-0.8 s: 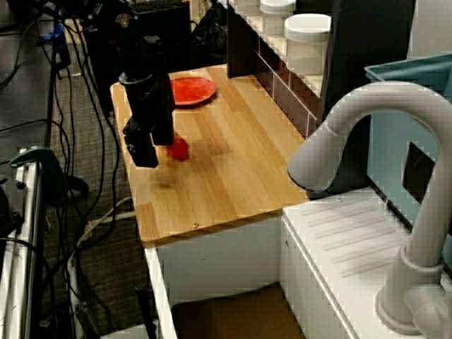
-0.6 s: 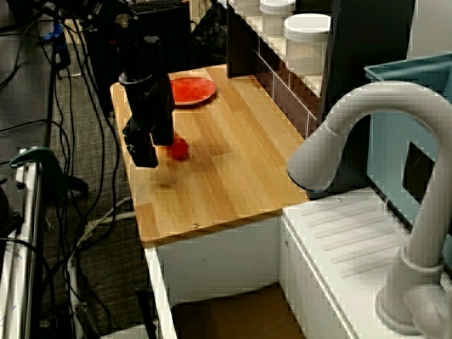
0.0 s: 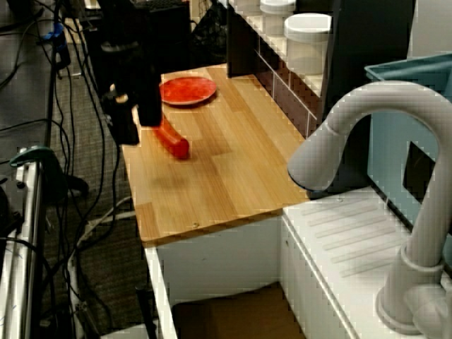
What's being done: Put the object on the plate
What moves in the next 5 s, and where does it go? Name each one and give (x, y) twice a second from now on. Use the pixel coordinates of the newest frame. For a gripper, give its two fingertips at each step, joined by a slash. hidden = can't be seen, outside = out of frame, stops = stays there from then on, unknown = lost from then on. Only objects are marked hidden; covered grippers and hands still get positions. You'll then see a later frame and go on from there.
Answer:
red toy sausage: (168, 134) (168, 134) (168, 134) (168, 134) (168, 134) (164, 134) (162, 121) (163, 88) (165, 54) (174, 62) (183, 70)
black robot gripper: (129, 143)/(151, 125) (133, 127)/(159, 107) (142, 120)/(172, 104) (148, 123)/(179, 108) (145, 141)/(177, 126) (150, 149)/(175, 135) (155, 140)/(173, 127) (158, 105)/(173, 92) (162, 69)/(174, 57) (173, 77)/(185, 64) (184, 86)/(196, 71)

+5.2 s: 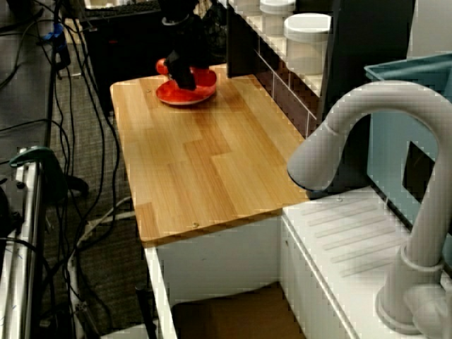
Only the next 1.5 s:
red toy sausage: (186, 73) (190, 88) stops
black robot gripper: (189, 89)/(201, 73) (185, 97)/(203, 79) stops

